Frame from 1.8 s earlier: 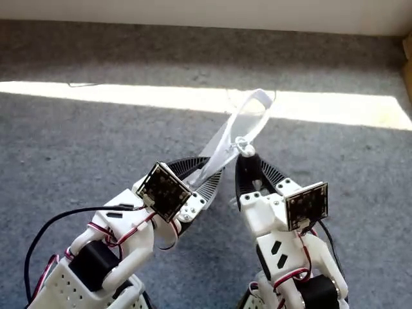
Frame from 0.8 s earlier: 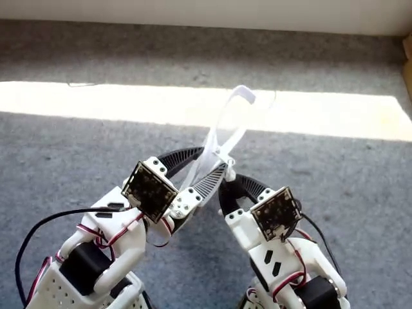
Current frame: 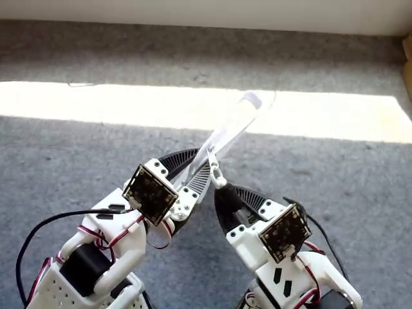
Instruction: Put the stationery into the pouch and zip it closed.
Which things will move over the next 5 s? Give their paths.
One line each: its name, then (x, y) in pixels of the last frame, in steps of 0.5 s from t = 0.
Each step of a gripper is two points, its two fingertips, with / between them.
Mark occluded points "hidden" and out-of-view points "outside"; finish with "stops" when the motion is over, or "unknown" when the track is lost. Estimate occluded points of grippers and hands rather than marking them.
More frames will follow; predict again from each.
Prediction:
translucent white zipper pouch: (216, 144) (215, 151) (212, 160) (208, 169) (207, 174) stops
left gripper: (202, 149)/(211, 158) (202, 156)/(210, 168) (201, 167)/(207, 180) (200, 182)/(205, 196) (196, 187)/(201, 203) (196, 190)/(200, 205) (195, 189)/(199, 204) stops
right gripper: (217, 189)/(228, 184) (217, 193)/(228, 188) (219, 197)/(229, 192) (221, 200)/(231, 194) (244, 177)/(255, 170) (272, 153)/(280, 151) (256, 177)/(270, 162) (229, 213)/(252, 180) (204, 240)/(232, 198) (192, 232)/(209, 211) (194, 226)/(205, 209)

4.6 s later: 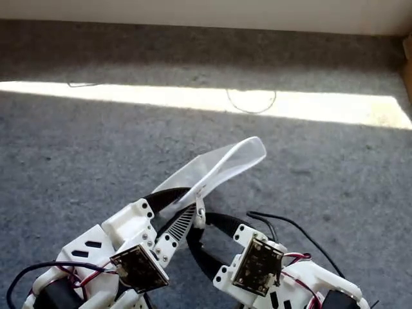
translucent white zipper pouch: (207, 175) (207, 175) (207, 175) (207, 174) (207, 174) (208, 172) (209, 170) (210, 167) (211, 166) (212, 165) (226, 159)
left gripper: (192, 188)/(197, 202) (192, 188)/(197, 202) (192, 188)/(197, 202) (191, 187)/(197, 201) (190, 187)/(196, 201) (192, 187)/(197, 201) (194, 186)/(198, 201) (194, 184)/(199, 198) (195, 183)/(199, 197) (196, 183)/(201, 197) (190, 186)/(193, 194)
right gripper: (189, 230)/(205, 214) (196, 223)/(207, 205) (195, 220)/(209, 198) (204, 208)/(215, 190) (212, 196)/(222, 182) (226, 179)/(238, 169) (239, 162)/(253, 155) (243, 149)/(258, 143) (259, 135)/(275, 131) (270, 126)/(287, 124) (295, 126)/(312, 126)

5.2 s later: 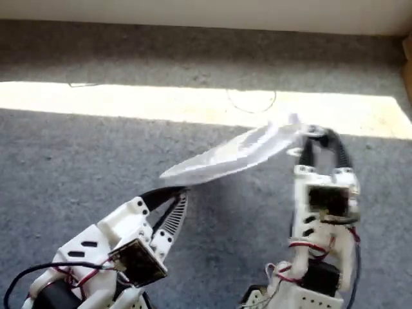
translucent white zipper pouch: (236, 155) (274, 168) (258, 166) (243, 164) (203, 175) (151, 147) (138, 164) stops
blue pen: hidden (268, 144) hidden hidden hidden (181, 149) (153, 149) stops
green and white glue stick: hidden (247, 158) hidden hidden hidden (189, 159) (167, 164) stops
beige pen: hidden (259, 167) hidden hidden hidden (175, 169) (152, 176) stops
left gripper: (185, 187)/(187, 192) (170, 176)/(172, 178) (146, 164)/(149, 166) (123, 153)/(126, 154) (115, 151)/(117, 152) (106, 150)/(108, 151) (104, 150)/(107, 151) (108, 143)/(111, 144) (111, 140)/(113, 140) (117, 139)/(119, 139) (118, 138)/(120, 139)
right gripper: (312, 127)/(328, 129) (350, 141)/(369, 143) (312, 141)/(329, 140) (273, 141)/(288, 136) (216, 156)/(229, 148) (200, 176)/(216, 161) (202, 182)/(216, 167) (218, 174)/(231, 164) (234, 167)/(241, 164) (246, 162)/(250, 162) (247, 162)/(251, 161)

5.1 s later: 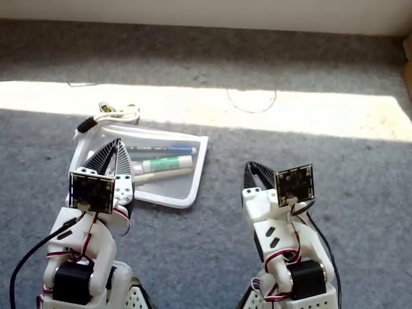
left gripper: (118, 138)/(120, 138) (113, 135)/(116, 135) (109, 144)/(112, 145) (105, 165)/(108, 166) (112, 183)/(114, 184) (116, 189)/(118, 190) (118, 196)/(121, 197) (118, 204)/(121, 205) (118, 209)/(121, 210) stops
right gripper: (247, 162)/(250, 161) (257, 153)/(261, 153) (270, 164)/(273, 164) (267, 183)/(270, 182) (260, 194)/(263, 194) (254, 195)/(257, 194) (250, 199)/(254, 198) (250, 210)/(254, 209) (250, 215)/(254, 214) stops

